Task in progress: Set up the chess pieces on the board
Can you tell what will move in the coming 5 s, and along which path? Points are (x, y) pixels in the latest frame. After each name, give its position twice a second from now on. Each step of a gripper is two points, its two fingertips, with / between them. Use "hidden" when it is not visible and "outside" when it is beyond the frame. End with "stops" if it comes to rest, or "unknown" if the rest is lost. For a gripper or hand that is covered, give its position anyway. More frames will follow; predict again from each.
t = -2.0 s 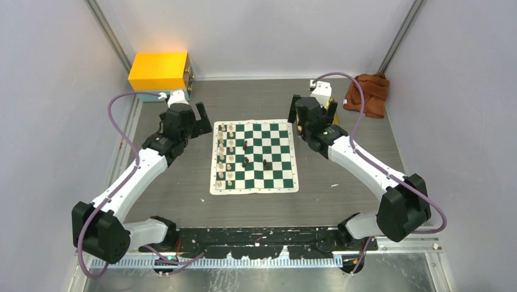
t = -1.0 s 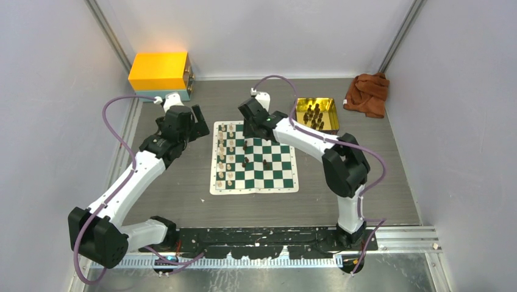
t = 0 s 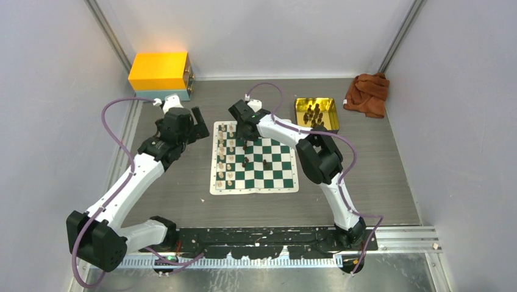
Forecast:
left gripper: (195, 107)/(157, 122) (195, 108)/(158, 122) (196, 110)/(159, 123) (197, 111)/(159, 123) (198, 111)/(160, 124) (199, 111)/(161, 124) (201, 112)/(164, 124) (204, 113)/(170, 124) (207, 113)/(177, 125) (210, 114)/(183, 125) (214, 115)/(189, 125)
right gripper: (240, 142)/(253, 142) (241, 144)/(251, 144) (241, 145)/(251, 144) (242, 145)/(250, 144) (243, 145)/(250, 144) (243, 145)/(250, 144) (244, 144)/(250, 144) (246, 142)/(252, 142) (248, 139)/(254, 140) (251, 136)/(256, 138) (253, 134)/(258, 136)

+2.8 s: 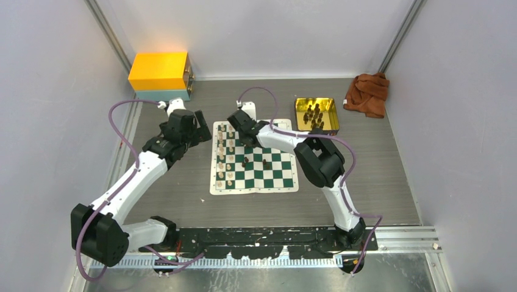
dark chess piece: (246, 146) (247, 146) (249, 147) (251, 147) (253, 147) (255, 148) (256, 148) (258, 148) (260, 148) stops
left gripper: (200, 111)/(162, 124) (203, 112)/(168, 124) (206, 113)/(174, 125) (209, 114)/(181, 125) (213, 115)/(187, 125) (216, 116)/(193, 125) (219, 117)/(200, 125) (222, 118)/(206, 125) (226, 119)/(212, 125) (229, 119)/(219, 126) (232, 120)/(225, 126)
right gripper: (243, 145)/(250, 145) (245, 143)/(251, 143) (248, 140)/(253, 141) (250, 137)/(255, 139) (252, 135)/(257, 137) (254, 132)/(259, 135) (256, 129)/(261, 132) (258, 127)/(263, 130) (261, 124)/(265, 128) (263, 121)/(267, 126) (265, 119)/(269, 124)

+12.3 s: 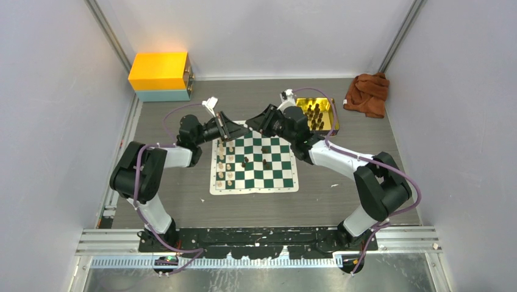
left gripper: (250, 129)/(247, 132) (250, 130)/(248, 133) (251, 131)/(249, 134) (251, 131)/(249, 134) (252, 131)/(250, 134) (252, 131)/(250, 134) (252, 131)/(250, 134) (253, 131)/(250, 134) (252, 130)/(250, 133) (247, 125)/(244, 128) (239, 121)/(236, 125)
right gripper: (246, 123)/(249, 127) (247, 123)/(250, 128) (249, 124)/(252, 129) (249, 125)/(252, 129) (249, 126)/(252, 129) (249, 126)/(252, 129) (249, 126)/(252, 129) (249, 126)/(253, 130) (251, 125)/(255, 130) (260, 127)/(264, 131) (272, 135)/(277, 137)

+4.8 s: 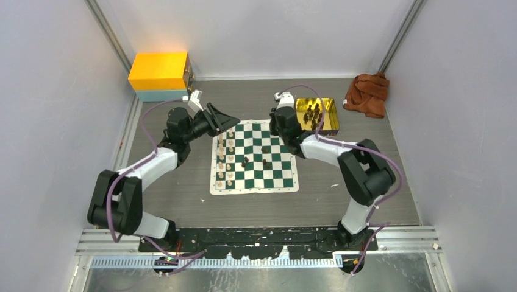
right gripper: (272, 132)/(277, 135) (271, 140)/(276, 142) (271, 141)/(276, 143) (271, 141)/(276, 142) (271, 140)/(276, 142) (270, 140)/(276, 142) (270, 139)/(277, 140) (270, 139)/(277, 140) (270, 138)/(277, 140) (270, 136)/(278, 137) (263, 144)/(271, 142)

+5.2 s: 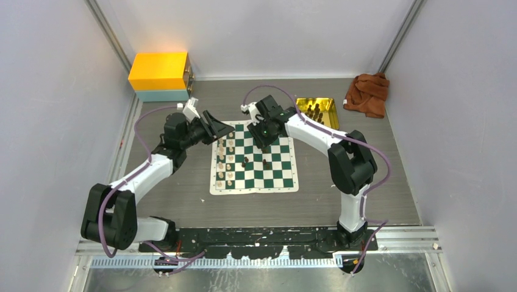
right gripper: (260, 148)/(267, 144) (261, 153)/(268, 149) (261, 152)/(268, 148) (262, 150)/(268, 147) (263, 148)/(268, 146) (263, 147)/(269, 145) (264, 141)/(270, 141) (268, 138)/(273, 139) (270, 141)/(275, 142) (271, 145)/(276, 145) (271, 147)/(275, 148)

